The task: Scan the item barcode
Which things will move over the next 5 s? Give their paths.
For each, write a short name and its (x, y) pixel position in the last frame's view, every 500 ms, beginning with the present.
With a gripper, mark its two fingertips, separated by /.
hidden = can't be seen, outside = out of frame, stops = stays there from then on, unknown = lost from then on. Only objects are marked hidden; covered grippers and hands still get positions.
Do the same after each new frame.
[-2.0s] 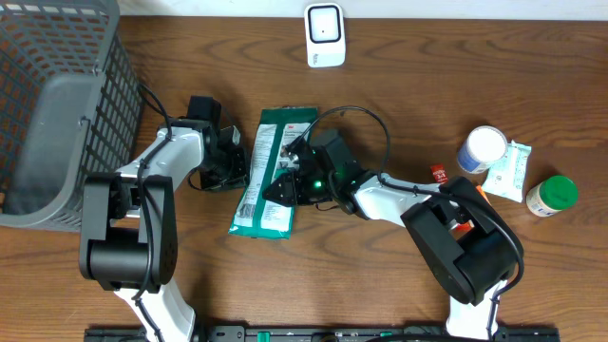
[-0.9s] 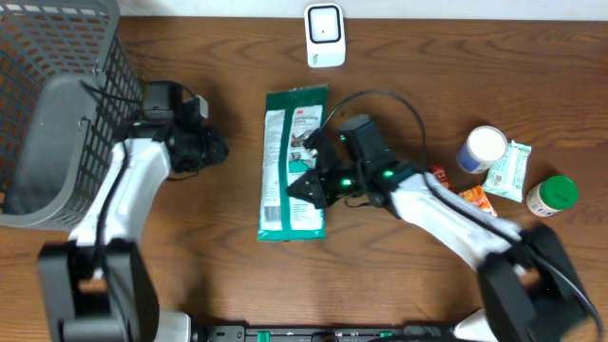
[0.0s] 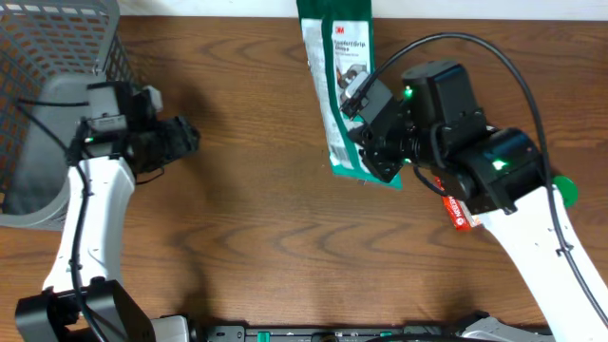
green 3M gloves packet: (349, 85) (349, 58) (297, 34) (262, 25) (268, 11) (269, 22) (277, 27) (286, 32) (286, 20) (285, 14) (285, 15)
robot's right gripper: (352, 134)/(352, 134) (369, 103)/(369, 103) (332, 78)/(332, 78) (298, 41)/(298, 41) (307, 16)/(307, 16) (300, 23)/(300, 23) (316, 25)/(316, 25) (316, 35)/(316, 35) (312, 16)/(312, 16) (315, 20)/(315, 20) (308, 13)/(308, 13)

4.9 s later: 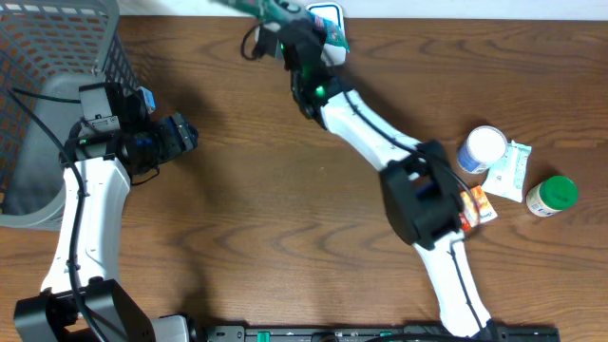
green 3M gloves packet: (285, 15) hidden (389, 123) (420, 143) (415, 153) (411, 159) stops
robot's right gripper: (306, 20)/(306, 20) (366, 55)/(366, 55) (391, 158)/(391, 158) (383, 175)/(423, 166) (395, 162)/(439, 152) (403, 153)/(449, 142) (403, 153)/(449, 142) (406, 143)/(454, 132) (456, 115)/(524, 101) (482, 220)/(555, 210) (483, 211)/(555, 209)

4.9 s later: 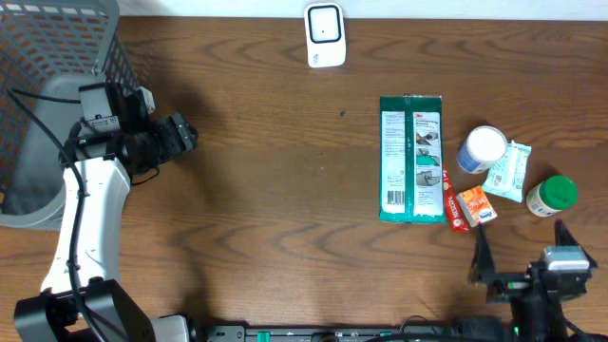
robot's left gripper: (161, 150)/(195, 132) (161, 150)/(194, 132) (161, 150)/(194, 132) (161, 150)/(194, 132) (161, 150)/(194, 132) (161, 150)/(194, 132) (150, 140)/(185, 123) (141, 133)/(187, 126) (145, 172)/(196, 173) (145, 225)/(196, 229) (147, 205)/(198, 213)
robot's right gripper: (482, 220)/(553, 218) (479, 186)/(554, 183) (451, 184)/(513, 179) (434, 197)/(487, 191) stops

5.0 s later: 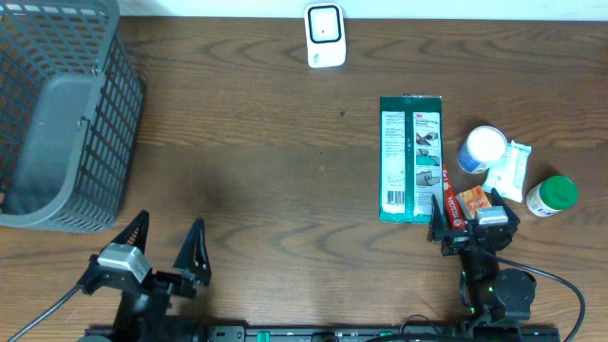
robot's left gripper: (148, 209)/(199, 216) (97, 188)/(154, 193) (116, 184)/(164, 181) (144, 186)/(188, 179) (156, 198)/(198, 190) (166, 194)/(210, 194) stops

